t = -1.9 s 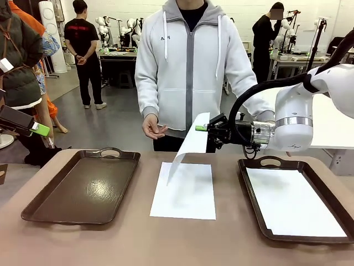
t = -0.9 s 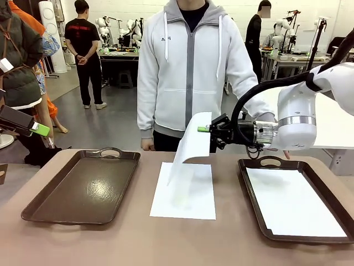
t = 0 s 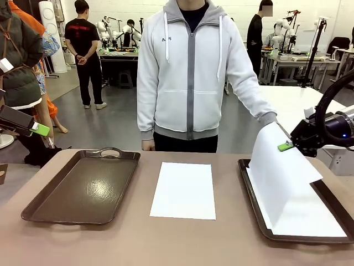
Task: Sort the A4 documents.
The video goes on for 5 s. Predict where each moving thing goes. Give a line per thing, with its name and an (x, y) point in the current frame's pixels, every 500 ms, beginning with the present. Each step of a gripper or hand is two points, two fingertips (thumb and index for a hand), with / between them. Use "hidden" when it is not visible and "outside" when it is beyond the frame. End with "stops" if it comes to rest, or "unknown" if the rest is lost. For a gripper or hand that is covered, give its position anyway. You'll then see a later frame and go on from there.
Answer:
white A4 sheet: (276, 169) (279, 171) (285, 187) (289, 197) (289, 198) (290, 197) (291, 197) stops
hand on the right: outside outside (277, 144)/(293, 156) (279, 145)/(294, 155) (281, 145)/(295, 154) (281, 144)/(295, 152) (279, 143)/(293, 152) (277, 143)/(290, 153) (275, 144)/(288, 153) (265, 145)/(277, 153) (246, 146)/(254, 153)
robot's right gripper: (280, 150)/(280, 150) (284, 153)/(284, 152) (292, 169)/(292, 168) (300, 189)/(299, 189) (306, 189)/(305, 189) (303, 191)/(303, 191) (305, 187)/(304, 186) (313, 192)/(304, 185) (322, 190)/(307, 181) (327, 190)/(306, 178) (328, 190)/(307, 178)

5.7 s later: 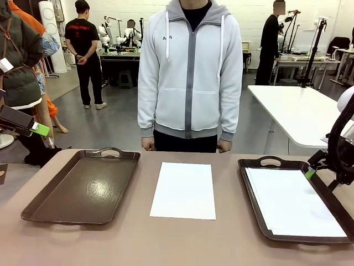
white A4 sheet: (184, 190) (184, 190) (184, 190) (184, 190) (184, 190) (184, 190) (184, 190) (184, 190) (184, 190) (184, 190) (185, 182)
hand on the left: (153, 149)/(149, 150) (154, 149)/(150, 150) (155, 149)/(150, 150) (156, 149)/(151, 150) (156, 150)/(151, 151) (155, 150)/(151, 151) (154, 150)/(150, 151) (153, 150)/(149, 151) (155, 153)/(152, 156) (160, 158)/(158, 166) (163, 159)/(160, 163)
hand on the right: (218, 149)/(221, 152) (219, 148)/(222, 152) (219, 147)/(222, 152) (219, 148)/(222, 152) (219, 148)/(222, 153) (219, 149)/(222, 153) (218, 149)/(221, 153) (217, 150)/(220, 153) (214, 153)/(217, 159) (211, 159)/(214, 169) (205, 160)/(208, 167)
robot's right gripper: (328, 190)/(307, 178) (328, 190)/(307, 178) (330, 189)/(308, 178) (304, 141)/(286, 146) (280, 127)/(271, 138) (294, 133)/(291, 140) (287, 128)/(284, 130) stops

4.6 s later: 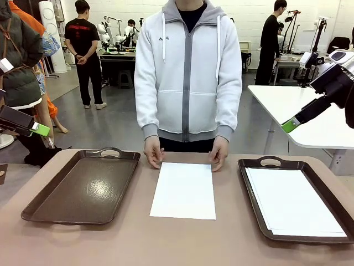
white A4 sheet: (184, 190) (185, 177) (183, 157) (179, 147) (176, 147) (168, 148) (169, 149) (172, 148) (177, 146) stops
hand on the left: (161, 160)/(159, 168) (162, 156)/(160, 161) (158, 144)/(163, 146) (159, 139)/(166, 134) (159, 139)/(166, 134) (155, 140)/(164, 135) (156, 138)/(166, 132) (161, 136)/(171, 130) (166, 135)/(176, 127) stops
hand on the right: (211, 160)/(213, 171) (202, 158)/(206, 166) (193, 147)/(201, 154) (193, 138)/(201, 140) (213, 139)/(224, 144) (262, 145)/(277, 155) (263, 144)/(278, 154) (266, 145)/(281, 155) (270, 146)/(285, 157) stops

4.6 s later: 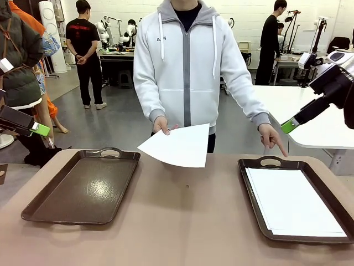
hand on the left: (168, 134)/(179, 127) (167, 134)/(178, 126) (167, 134)/(178, 126) (167, 134)/(178, 126) (168, 134)/(178, 127) (169, 135)/(179, 127) (170, 135)/(179, 127) (170, 135)/(179, 127) (169, 135)/(179, 127) (169, 135)/(178, 127) (166, 138)/(170, 138)
robot's right gripper: (287, 128)/(283, 130) (282, 129)/(279, 131) (261, 133)/(257, 127) (243, 140)/(239, 127) (222, 146)/(220, 129) (203, 149)/(202, 130) (195, 148)/(195, 128) (192, 146)/(191, 133) (190, 144)/(190, 141) (192, 143)/(192, 143) (193, 144)/(193, 144)

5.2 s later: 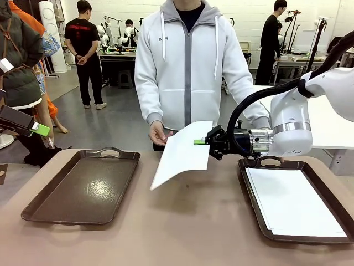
white A4 sheet: (183, 152) (188, 154) (187, 154) (186, 154) (202, 157) (241, 169) (267, 175) (277, 189) (284, 192) (292, 195) (292, 196)
hand on the left: (164, 139)/(165, 145) (158, 150)/(150, 152) (154, 150)/(150, 152) stops
robot's right gripper: (193, 143)/(193, 143) (194, 144)/(194, 143) (194, 144)/(194, 143) (194, 144)/(194, 143) (208, 146)/(208, 146) (246, 158)/(246, 157) (273, 158)/(273, 158) (281, 176)/(281, 176) (293, 180)/(293, 180) (301, 185)/(301, 185) (301, 187)/(301, 186)

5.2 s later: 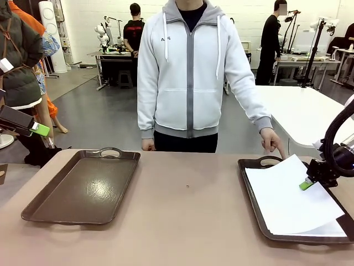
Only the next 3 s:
hand on the right: (272, 150)/(284, 160) (271, 149)/(284, 160) (246, 138)/(253, 145) (219, 144)/(222, 149) (218, 144)/(221, 149) (217, 145)/(219, 150) (216, 146)/(218, 150)
robot's right gripper: (301, 189)/(301, 189) (303, 192)/(300, 189) (311, 195)/(300, 184) (326, 197)/(306, 183) stops

